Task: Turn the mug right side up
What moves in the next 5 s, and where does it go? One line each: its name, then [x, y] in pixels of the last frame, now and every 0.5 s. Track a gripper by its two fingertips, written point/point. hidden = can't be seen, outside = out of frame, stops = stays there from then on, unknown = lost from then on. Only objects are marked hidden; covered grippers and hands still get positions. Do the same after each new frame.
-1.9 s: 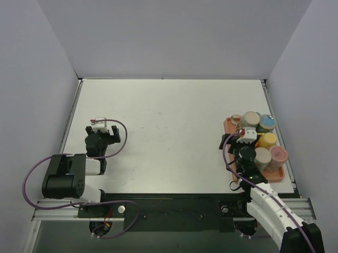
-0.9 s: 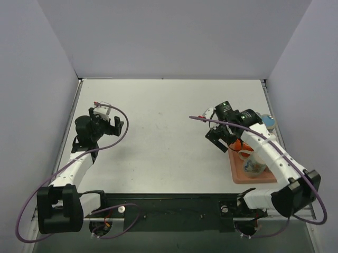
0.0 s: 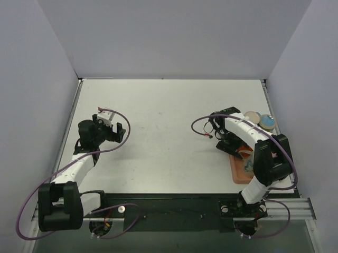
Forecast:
cream mug with blue seahorse print: [257, 162] [257, 162] [255, 162] [245, 158] [235, 154] [204, 142] [183, 141] [179, 140] [158, 132] [106, 119] [101, 121]
robot's left gripper: [110, 124]/[125, 129] [110, 124]/[125, 130] [110, 124]/[125, 129] [112, 123]/[126, 130] [122, 123]/[133, 132] [141, 120]/[148, 134] [159, 122]/[164, 137] [166, 138]/[167, 140] [157, 136]/[157, 136] [108, 122]/[108, 122] [99, 121]/[99, 121]
robot's right gripper: [242, 158]/[247, 149] [242, 163]/[246, 155] [242, 159]/[244, 156] [236, 148]/[238, 145] [231, 145]/[233, 142] [207, 135]/[209, 132] [180, 134]/[182, 132] [179, 132]/[181, 130] [172, 133]/[181, 123] [171, 135]/[185, 122] [176, 139]/[190, 126]

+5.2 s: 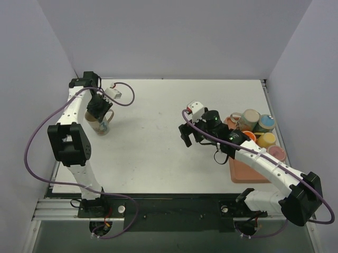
orange mug with black handle: [243, 143] [243, 143] [243, 143] [243, 144] [242, 146] [237, 143] [214, 138] [185, 131] [175, 132] [148, 127] [126, 128]
robot's left gripper: [99, 120]/[101, 122] [98, 102]/[105, 107] [114, 114]/[123, 121] [116, 113]/[124, 120] [116, 113]/[124, 120] [120, 115]/[128, 122] [137, 121]/[143, 130] [162, 123]/[166, 134] [170, 134]/[170, 134] [150, 123]/[150, 123] [129, 129]/[129, 129]
robot's right gripper: [182, 136]/[198, 124] [216, 134]/[228, 120] [231, 137]/[238, 128] [233, 141]/[238, 134] [235, 142]/[236, 140] [233, 130]/[235, 128] [218, 127]/[220, 125] [184, 126]/[186, 124] [179, 126]/[181, 124] [176, 123]/[193, 112] [183, 127]/[201, 117]

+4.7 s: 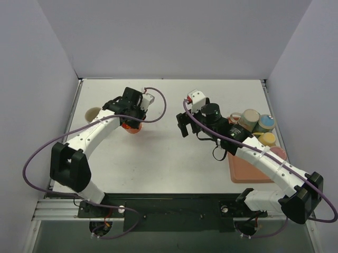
orange mug with black handle: [132, 124] [123, 129] stops
cream mug with coral print: [247, 123] [247, 123] [247, 123] [247, 123] [247, 123] [245, 125] [243, 129] [240, 131] [212, 125] [176, 129] [168, 130]
robot's left gripper: [137, 126]/[137, 126] [129, 130]/[129, 130] [125, 122]/[136, 127] [127, 111]/[138, 118] [130, 115]/[141, 121] [130, 114]/[141, 121] [131, 114]/[142, 121] [133, 114]/[143, 122] [149, 116]/[156, 126] [155, 118]/[161, 130] [160, 131]/[160, 131]
robot's right gripper: [178, 125]/[196, 114] [186, 127]/[204, 117] [205, 122]/[222, 109] [217, 116]/[230, 104] [226, 122]/[238, 112] [235, 124]/[237, 122] [234, 123]/[236, 121] [235, 125]/[238, 123] [211, 116]/[214, 114] [175, 122]/[177, 120] [168, 121]/[170, 118]

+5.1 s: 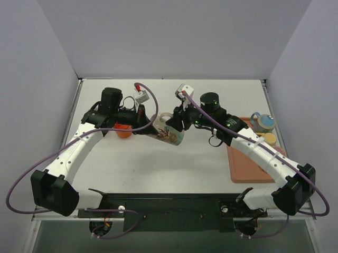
cream mug with coral print: [166, 130] [110, 143] [88, 149] [89, 147] stops
blue butterfly mug: [264, 124] [264, 124] [264, 124] [264, 124] [264, 124] hidden [264, 124] [264, 124] [260, 125] [250, 126] [225, 117]
robot's left gripper: [158, 131]/[158, 131] [111, 145]/[111, 145] [90, 147]/[90, 147] [91, 146]/[91, 146] [89, 141]/[96, 145] [89, 121]/[100, 127] [120, 122]/[130, 129] [122, 122]/[131, 130] [122, 122]/[131, 130] [123, 123]/[132, 130] [131, 121]/[140, 131]
robot's right gripper: [166, 122]/[170, 117] [169, 125]/[184, 113] [178, 128]/[194, 115] [185, 127]/[202, 115] [220, 113]/[243, 109] [232, 124]/[251, 118] [239, 113]/[255, 101] [252, 124]/[263, 117] [252, 122]/[255, 120] [244, 119]/[246, 117] [219, 105]/[223, 103]

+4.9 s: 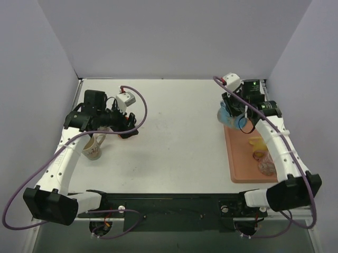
blue butterfly mug: [232, 116] [185, 121] [161, 122] [144, 122] [124, 140] [121, 144] stops
yellow mug: [265, 142] hidden [265, 142] [265, 142] [265, 142] [265, 142] [265, 142] hidden hidden hidden [249, 136]
pink patterned mug: [274, 159] [274, 159] [274, 159] [274, 159] [274, 159] [274, 159] [274, 159] [274, 159] [274, 159] [268, 163] [267, 164]
robot's left gripper: [129, 123]/[138, 132] [144, 115]/[147, 126] [155, 122]/[154, 131] [144, 120]/[145, 120] [122, 151]/[123, 151] [123, 150]/[124, 151] [117, 137]/[124, 142] [118, 127]/[126, 133] [119, 128]/[128, 133] stops
robot's right gripper: [227, 108]/[230, 106] [184, 113]/[187, 110] [163, 112]/[165, 109] [160, 113]/[172, 101] [176, 121]/[193, 111] [180, 123]/[197, 112] [221, 115]/[239, 107] [239, 140]/[248, 129] [251, 145]/[260, 136] [254, 141]/[256, 139] [250, 125]/[252, 123]

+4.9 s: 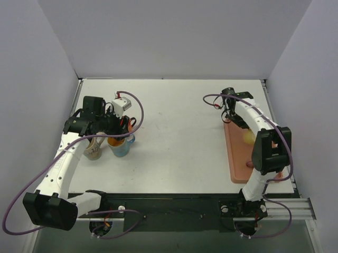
yellow mug: [252, 137] [238, 131] [184, 120] [155, 119] [158, 123] [151, 120] [150, 121] [154, 124] stops
robot's left gripper: [121, 128]/[129, 134] [128, 131]/[135, 138] [147, 124]/[150, 138] [146, 121]/[151, 136] [146, 117]/[150, 128] [147, 123]/[147, 123] [154, 128]/[155, 128] [158, 128]/[158, 128] [155, 124]/[160, 129] [138, 112]/[146, 120] [125, 123]/[133, 129]
robot's right gripper: [249, 128]/[251, 126] [235, 117]/[238, 115] [170, 109]/[172, 108] [156, 107]/[157, 106] [158, 112]/[159, 110] [167, 106]/[182, 99] [200, 114]/[221, 108] [214, 118]/[236, 113] [221, 125]/[243, 118] [233, 138]/[250, 127] [242, 154]/[257, 141]

